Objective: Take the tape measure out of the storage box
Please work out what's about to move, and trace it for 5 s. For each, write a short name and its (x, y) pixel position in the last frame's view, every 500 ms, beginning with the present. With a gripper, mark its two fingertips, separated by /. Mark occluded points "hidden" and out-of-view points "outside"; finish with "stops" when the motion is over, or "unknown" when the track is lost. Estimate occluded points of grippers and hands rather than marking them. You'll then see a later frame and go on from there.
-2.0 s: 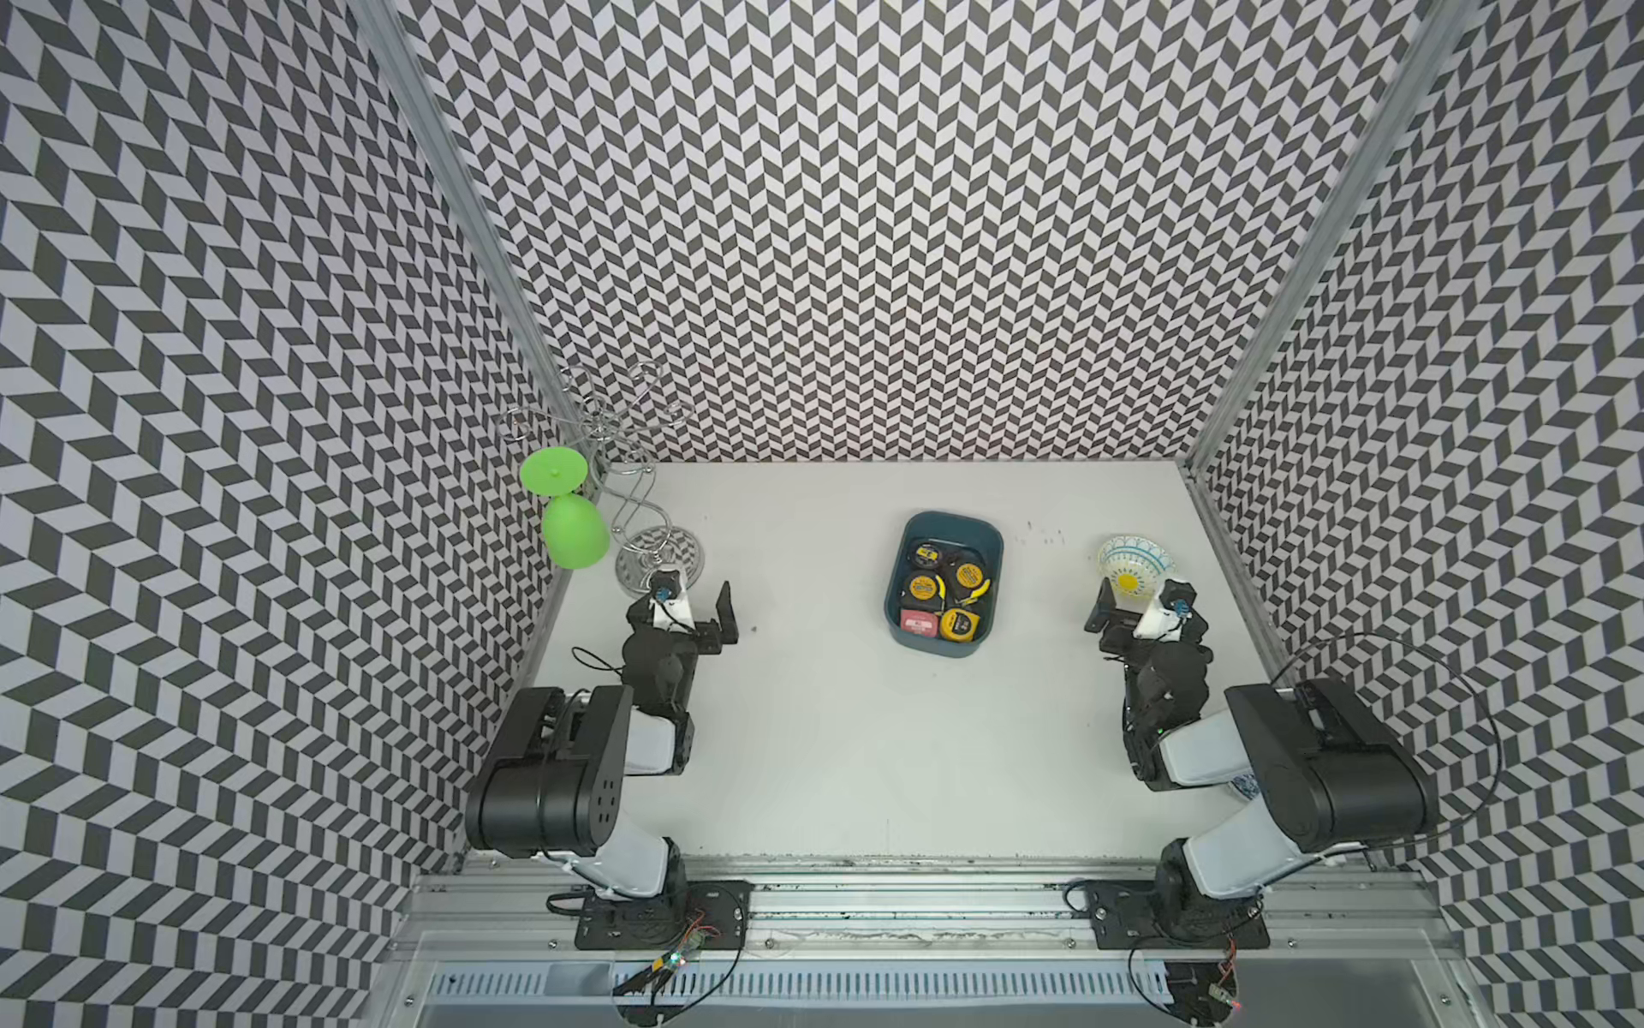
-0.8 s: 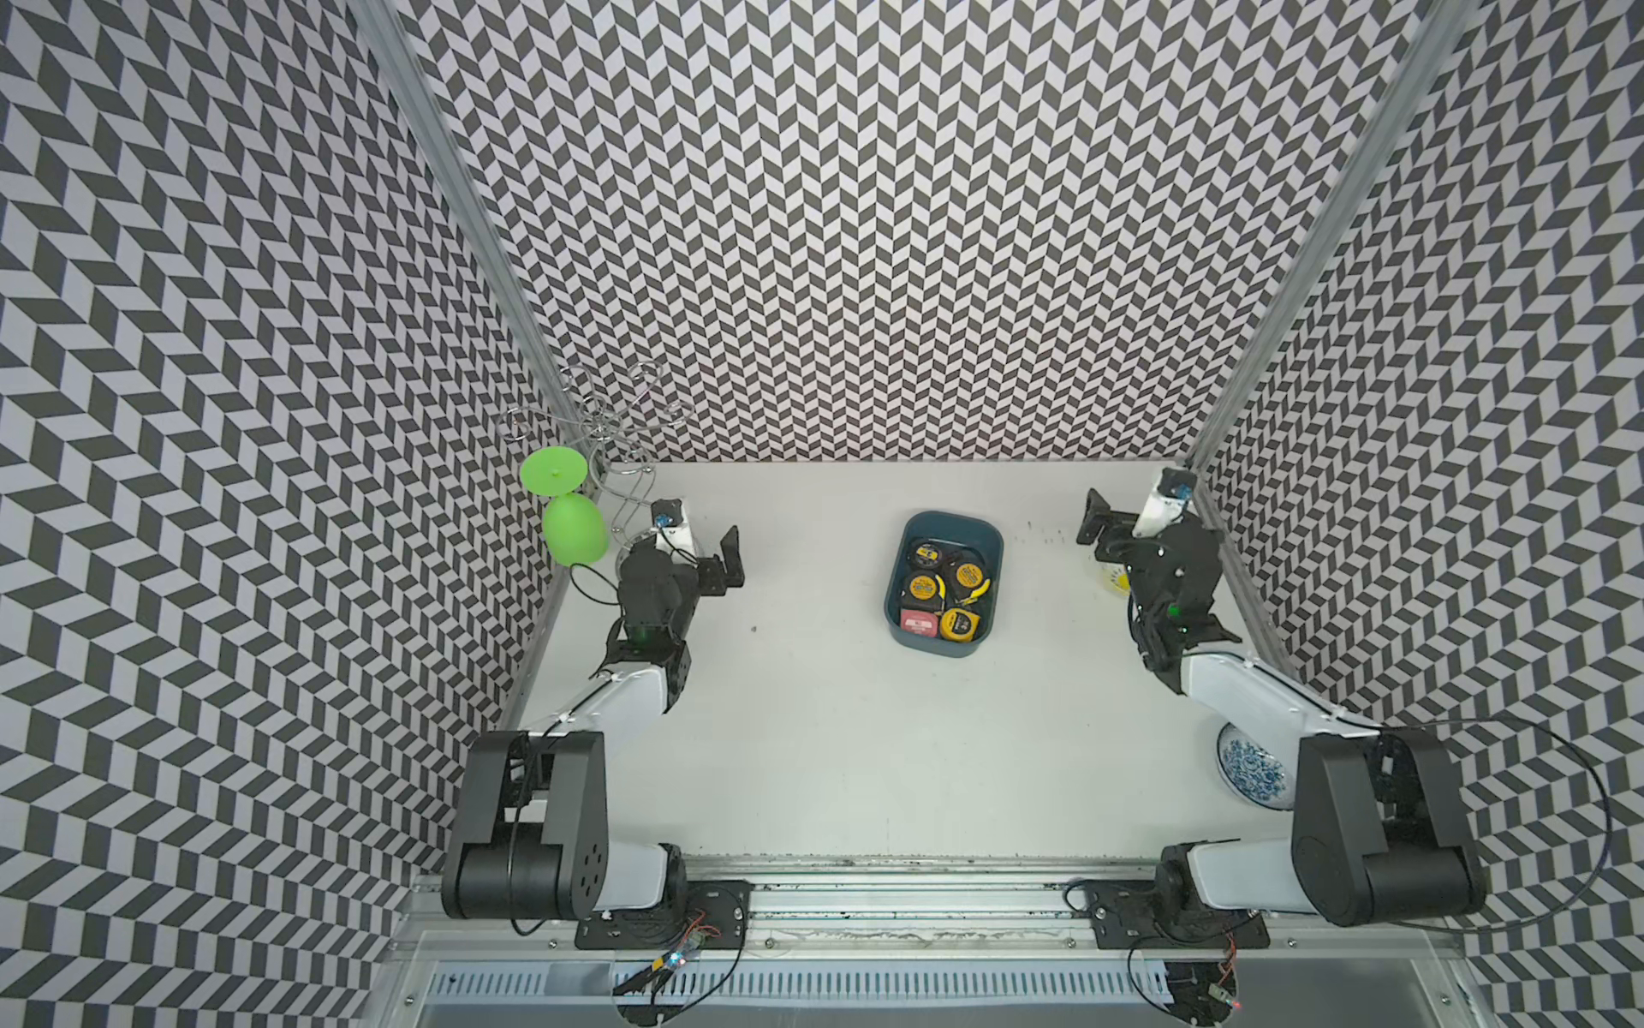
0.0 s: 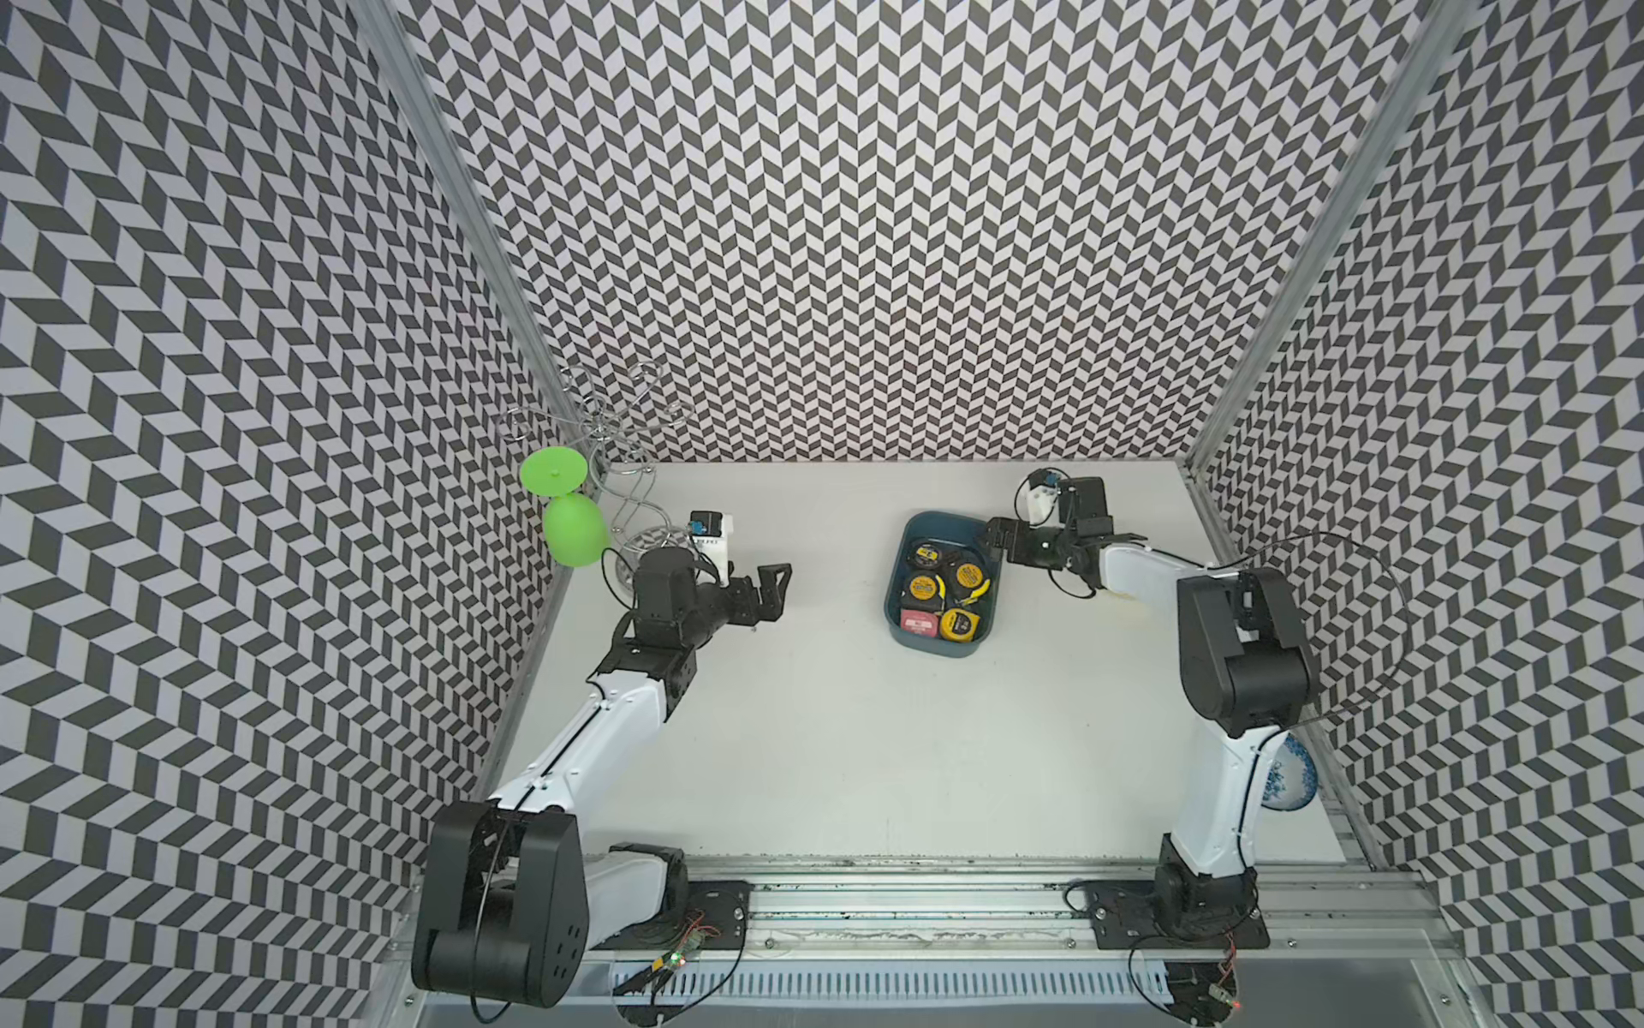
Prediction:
dark teal storage box: (945, 583) (930, 591) (888, 637) (865, 668) (859, 677) stops
black and yellow tape measure: (968, 581) (948, 586) (895, 621) (866, 646) (860, 653) (859, 655) (858, 655) (858, 655) (861, 640) (872, 609) (886, 585)
small black tape measure: (930, 555) (902, 568) (848, 623) (818, 660) stops
black and yellow tape measure: (922, 591) (909, 604) (874, 654) (851, 689) stops
yellow tape measure: (958, 625) (950, 632) (925, 660) (907, 685) stops
pink tape measure: (917, 622) (912, 637) (895, 685) (881, 720) stops
robot's left gripper: (734, 566)/(790, 569) (735, 576)/(790, 579) (730, 588)/(786, 589) (730, 604)/(786, 603) (801, 590)/(857, 602) (846, 616)/(895, 633) (842, 643)/(891, 665) (845, 648)/(887, 668) (848, 634)/(890, 651) (856, 603)/(901, 615) (870, 571)/(918, 571)
robot's right gripper: (971, 536)/(1013, 543) (929, 555)/(966, 554) (867, 598)/(900, 588) (838, 641)/(872, 631) (908, 595)/(953, 595) (969, 617)/(1015, 626) (977, 620)/(1022, 630) (978, 621)/(1023, 631) (976, 621)/(1020, 632) (973, 616)/(1014, 625) (952, 628)/(990, 629)

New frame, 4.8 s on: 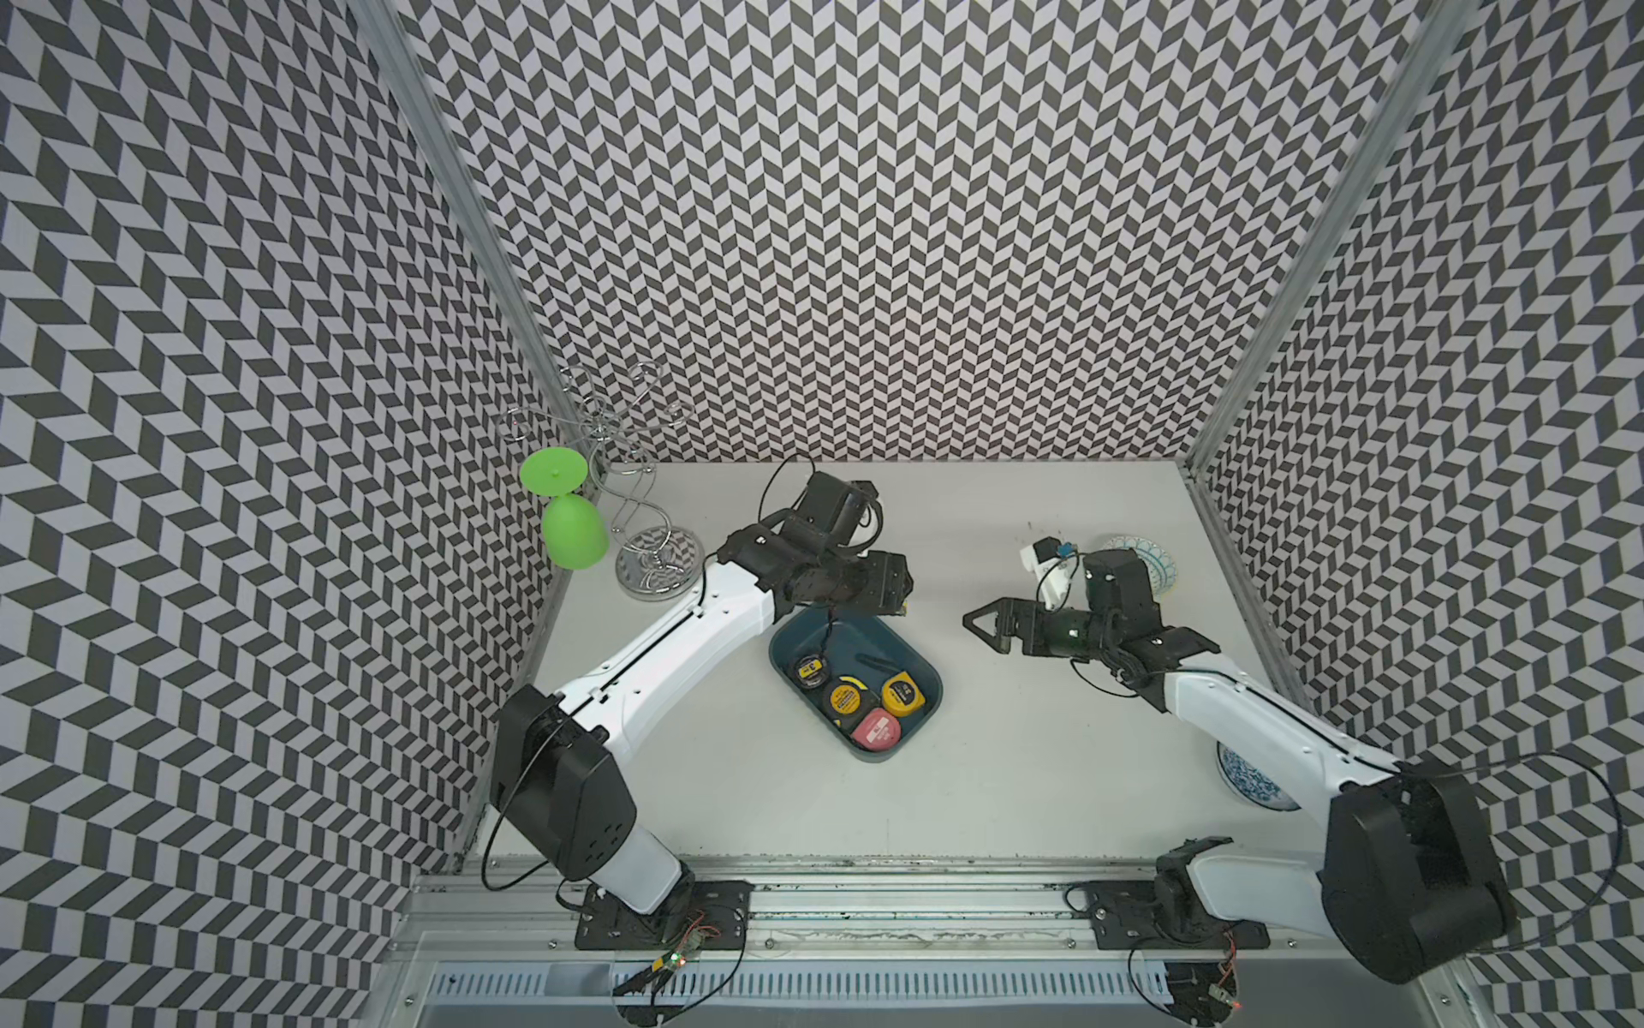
black and yellow tape measure: (881, 589) (893, 580) (905, 571) (916, 569) (928, 570) (964, 569) (1002, 590) (1022, 629) (1023, 643) stops
robot's left gripper: (864, 582)/(912, 587) (879, 564)/(926, 557) (888, 576)/(924, 552) (917, 578)/(947, 547) (921, 588)/(952, 558) (912, 585)/(956, 550) (841, 594)/(899, 575) (833, 612)/(894, 600) (825, 640)/(889, 634) (814, 653)/(878, 651) (795, 659)/(859, 662)
robot's right gripper: (963, 620)/(1002, 624) (952, 620)/(988, 617) (948, 621)/(982, 607) (917, 615)/(955, 597) (925, 592)/(942, 586) (941, 586)/(957, 583) (1011, 592)/(1023, 598) (1027, 632)/(1036, 644) (1026, 637)/(1040, 657) (1030, 639)/(1059, 673) (1039, 632)/(1071, 665)

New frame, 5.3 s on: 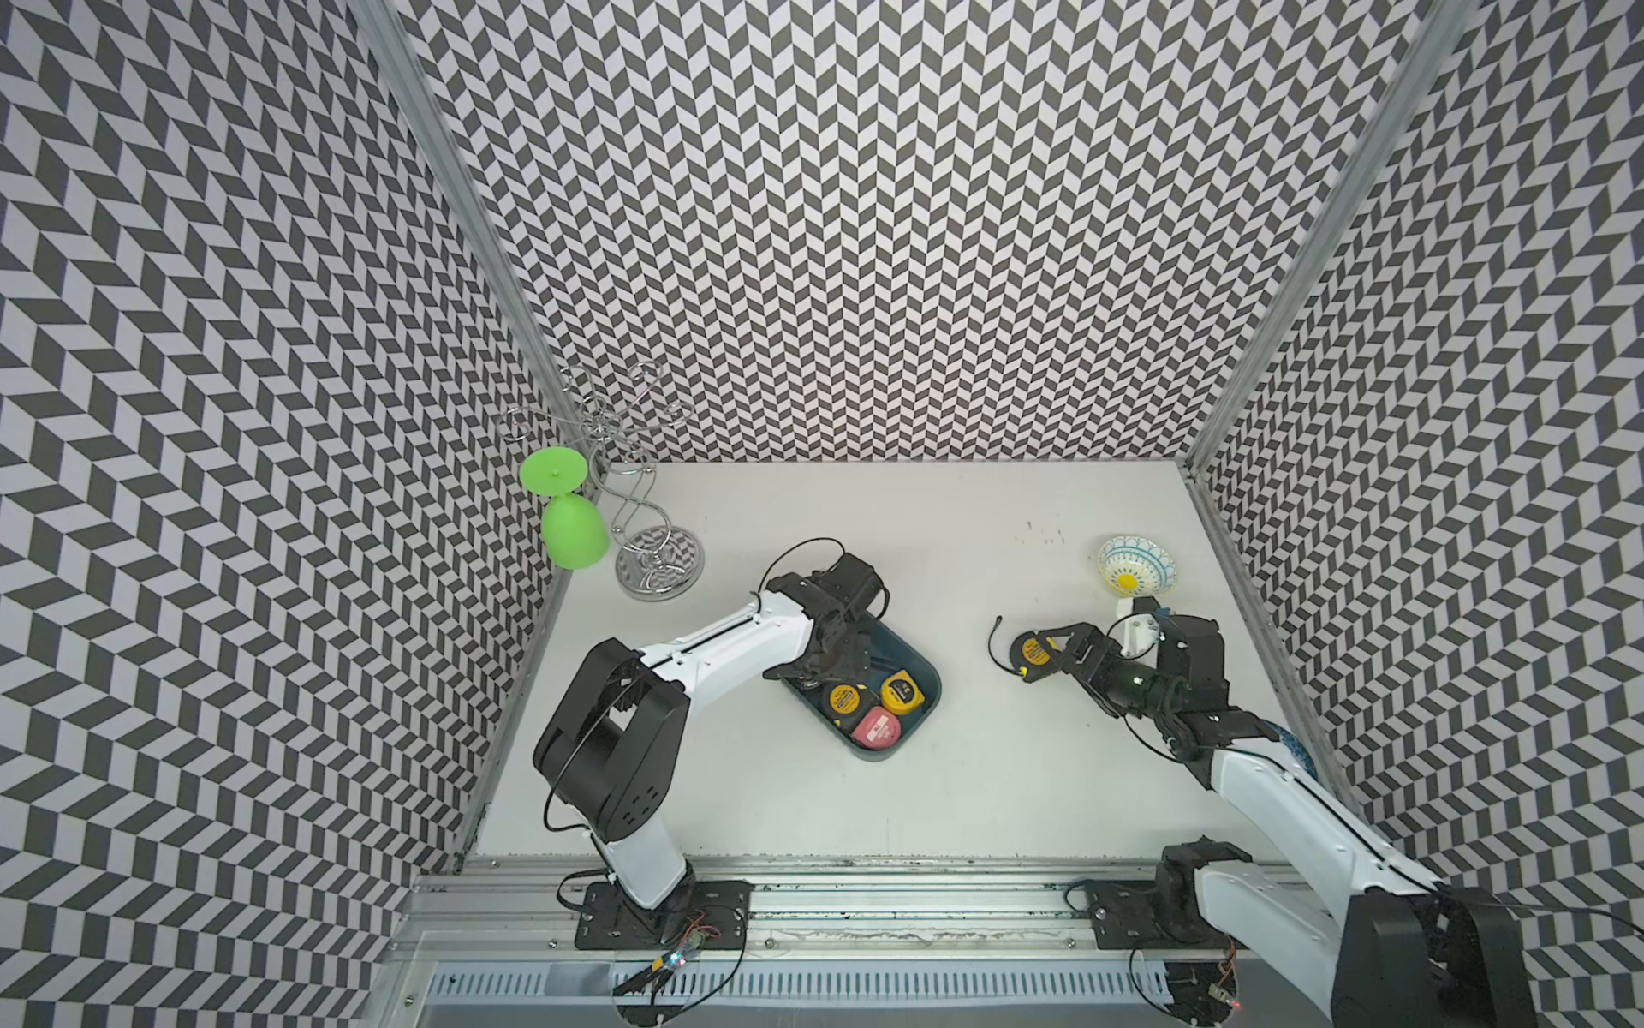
dark teal storage box: (855, 678) (845, 675) (853, 657) (876, 630) stops
small black tape measure: (812, 671) (800, 669) hidden hidden hidden hidden hidden hidden hidden (938, 547) (948, 558)
black and yellow tape measure: (845, 699) (838, 694) (842, 671) (853, 637) stops
yellow tape measure: (902, 694) (892, 686) (893, 677) (899, 666) stops
pink tape measure: (876, 730) (871, 723) (864, 702) (858, 673) stops
robot's left gripper: (785, 667)/(849, 671) (767, 655)/(829, 658) (790, 604)/(848, 615) (854, 577)/(910, 596) (835, 575)/(894, 588) (824, 589)/(882, 599) (835, 598)/(875, 603) (837, 597)/(877, 600) (855, 549)/(899, 543) (905, 554)/(947, 536) (944, 580)/(984, 557)
robot's right gripper: (1038, 635)/(1071, 669) (1038, 631)/(1071, 664) (1036, 623)/(1069, 657) (1035, 615)/(1068, 648) (1030, 613)/(1063, 645) (1028, 611)/(1062, 642) (1027, 613)/(1060, 644) (1023, 611)/(1057, 641) (974, 610)/(1010, 625) (945, 595)/(979, 595) (941, 582)/(973, 583)

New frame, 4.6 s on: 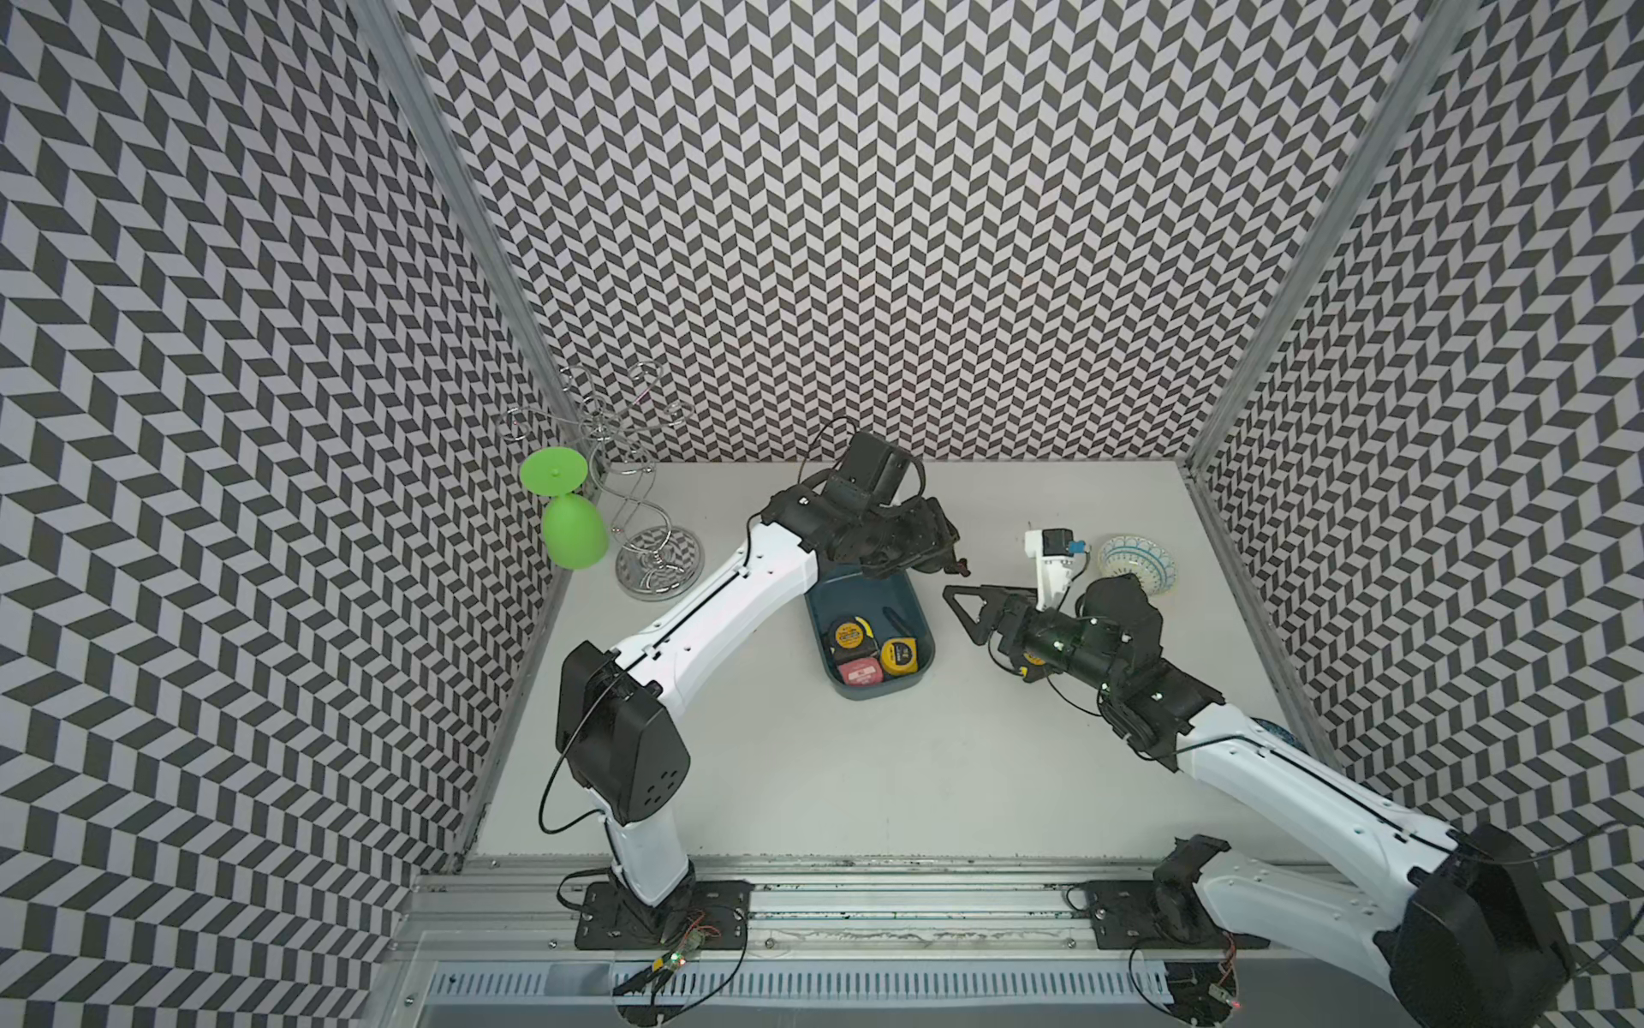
small black tape measure: (938, 547) (950, 560) (960, 568) (965, 568) (966, 574) (953, 603) (953, 615) (957, 622) stops
robot's left gripper: (916, 557)/(957, 537) (947, 580)/(987, 557) (948, 582)/(987, 558) (903, 568)/(958, 536) (839, 591)/(896, 564) (833, 588)/(891, 564) (827, 599)/(887, 581) (839, 619)/(901, 608) (840, 629)/(902, 624) (830, 624)/(892, 623) (825, 637)/(886, 633)
robot's right gripper: (944, 591)/(978, 591) (942, 581)/(971, 583) (949, 579)/(966, 581) (951, 579)/(968, 582) (957, 579)/(967, 590) (944, 603)/(954, 616) (940, 616)/(957, 635) (945, 618)/(973, 645) (958, 614)/(994, 643) (963, 626)/(1001, 655) (969, 621)/(1007, 651)

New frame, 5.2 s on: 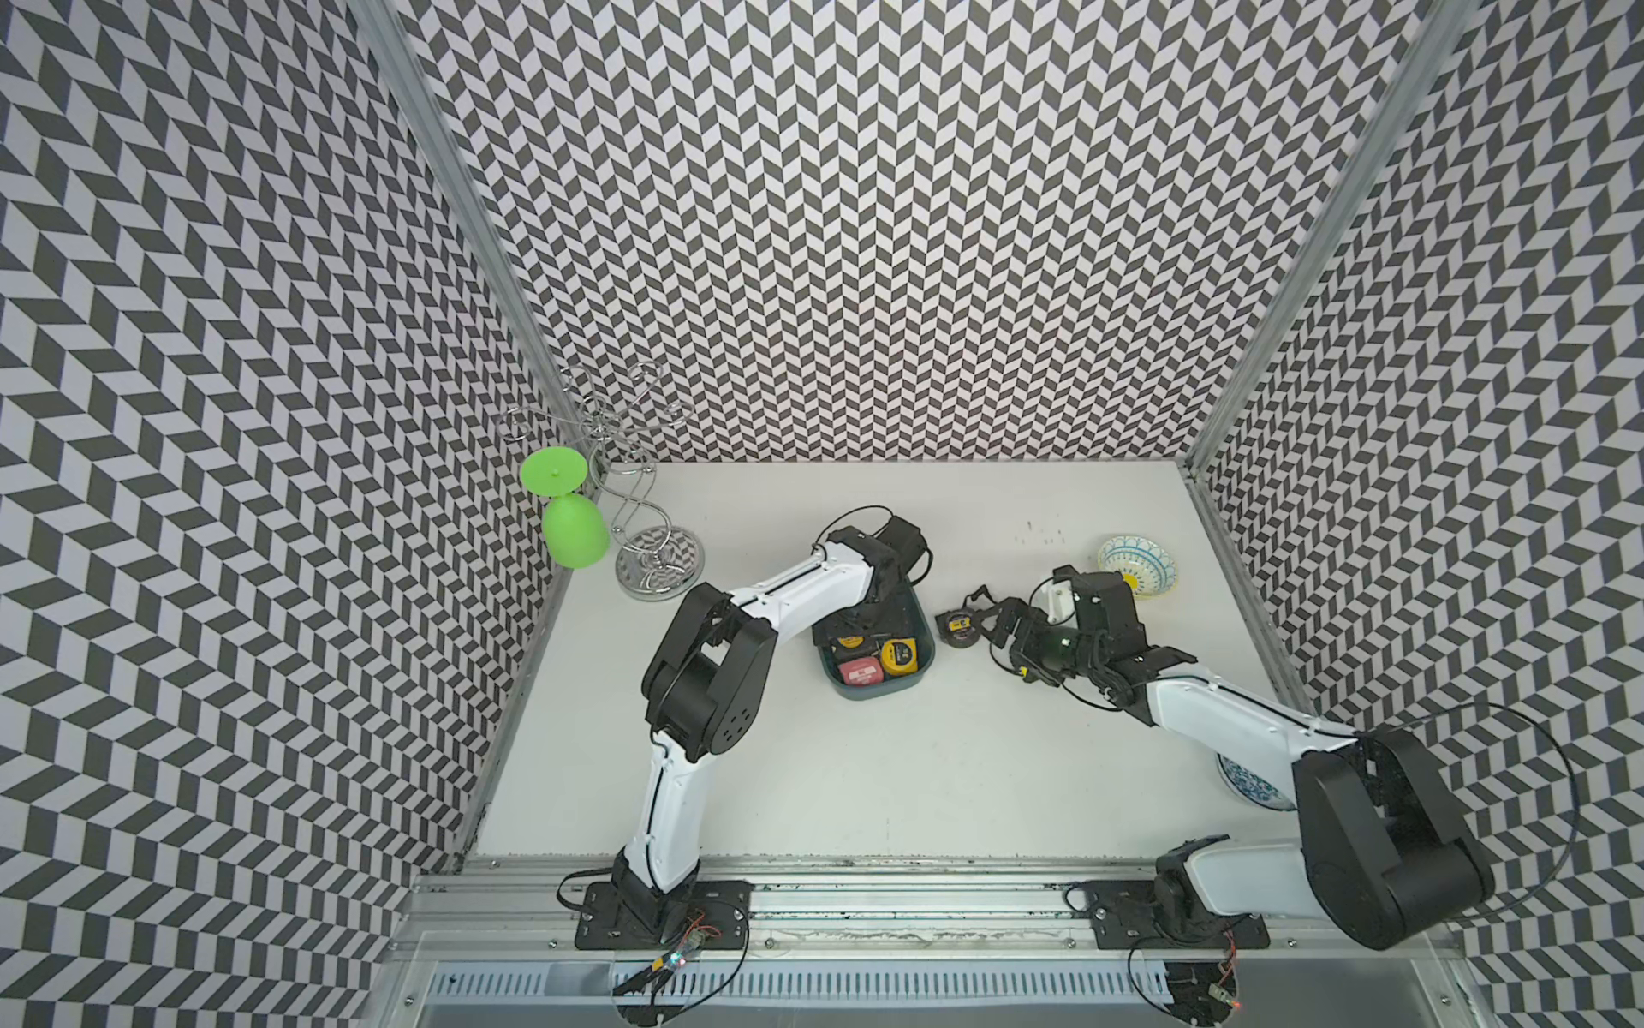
black and yellow tape measure: (853, 635) (855, 632) (850, 640) (855, 632) (880, 597) (928, 596) (958, 607) (977, 619) (1003, 655) (1032, 701) (1043, 722)
robot's left gripper: (827, 638)/(886, 633) (831, 642)/(876, 637) (829, 652)/(872, 645) (829, 648)/(873, 639) (850, 593)/(896, 576) (900, 601)/(944, 577) (926, 606)/(969, 580) (910, 601)/(972, 571) (866, 610)/(933, 599) (846, 634)/(913, 633) (845, 645)/(911, 646)
robot's right gripper: (972, 619)/(1011, 649) (974, 618)/(1013, 647) (974, 619)/(1012, 648) (977, 617)/(1014, 644) (951, 629)/(988, 642) (926, 614)/(958, 616) (932, 605)/(944, 606) (953, 622)/(967, 624) (1014, 668)/(1025, 677) (1031, 718)/(1041, 730) (1025, 719)/(1049, 746)

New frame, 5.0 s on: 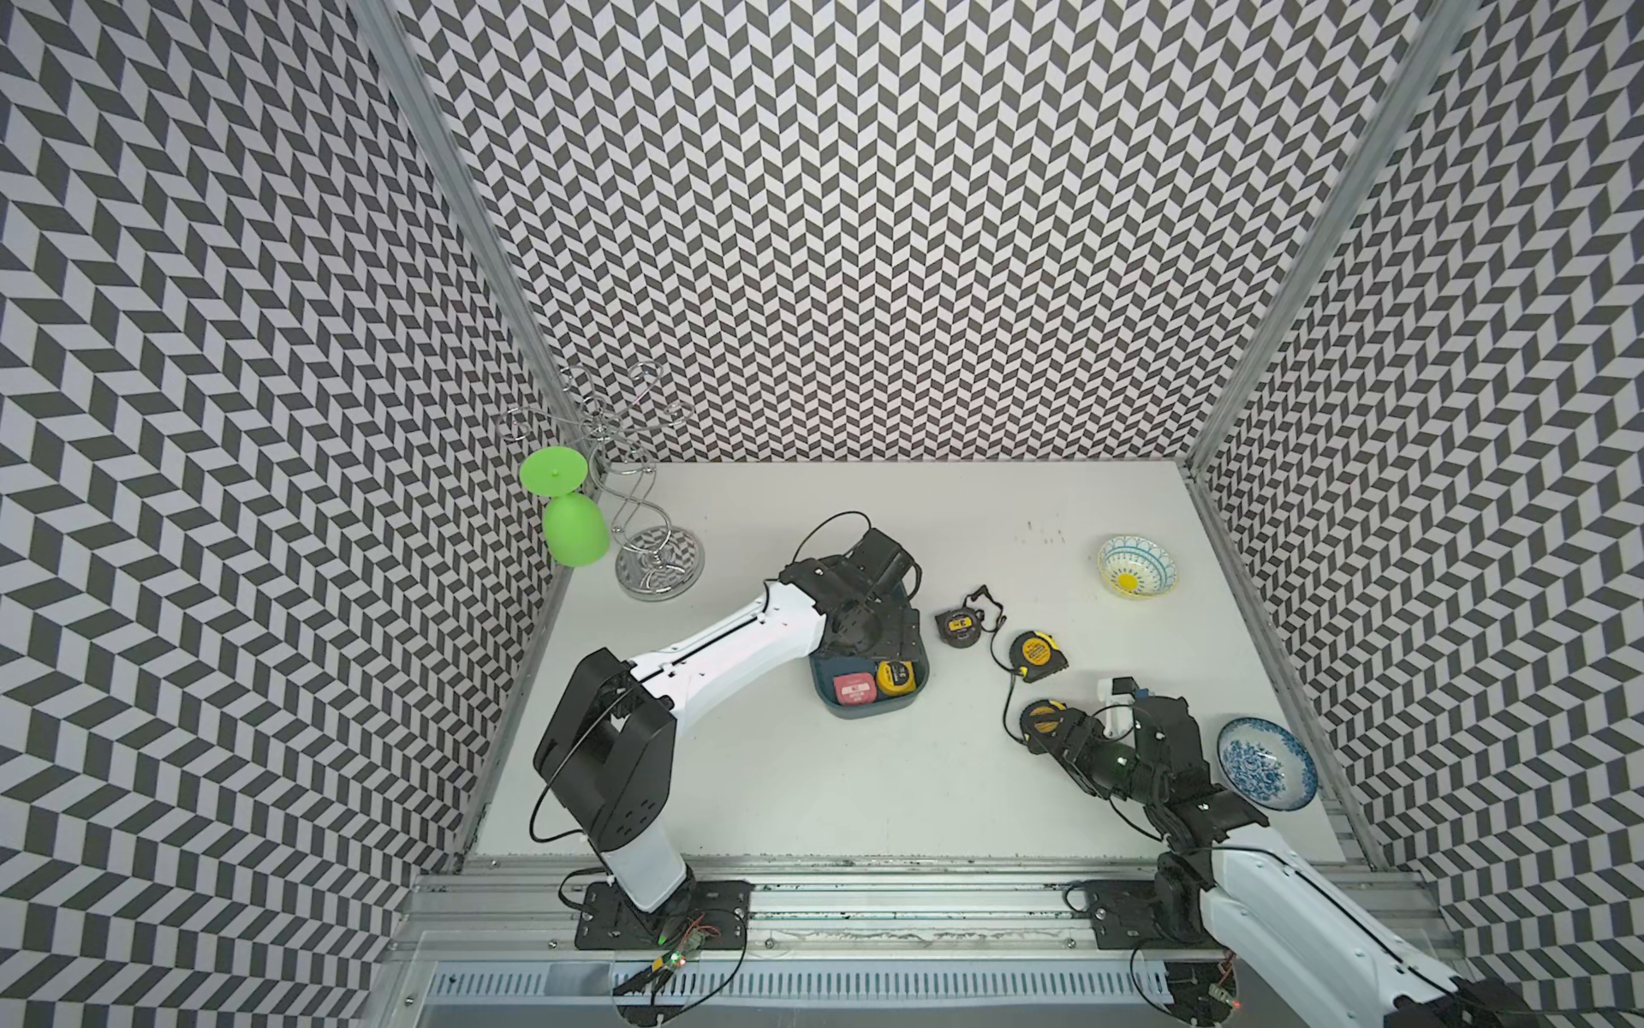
yellow tape measure: (894, 676) hidden hidden hidden hidden (879, 663) (879, 663) (876, 663) (885, 635) (917, 624) (942, 624)
robot's left gripper: (844, 644)/(910, 645) (858, 668)/(922, 676) (858, 676)/(919, 688) (855, 670)/(914, 684) (842, 664)/(903, 675) (855, 650)/(913, 662) (851, 655)/(900, 666) (858, 655)/(892, 663) (864, 622)/(902, 623) (900, 613)/(937, 601) (927, 638)/(960, 618)
robot's right gripper: (1026, 722)/(1048, 746) (1027, 698)/(1064, 732) (1037, 678)/(1074, 710) (1038, 678)/(1074, 711) (1037, 677)/(1073, 710) (1036, 677)/(1072, 710) (1035, 674)/(1071, 707) (1033, 675)/(1068, 708) (1018, 671)/(1053, 699) (959, 672)/(993, 680) (946, 639)/(976, 646)

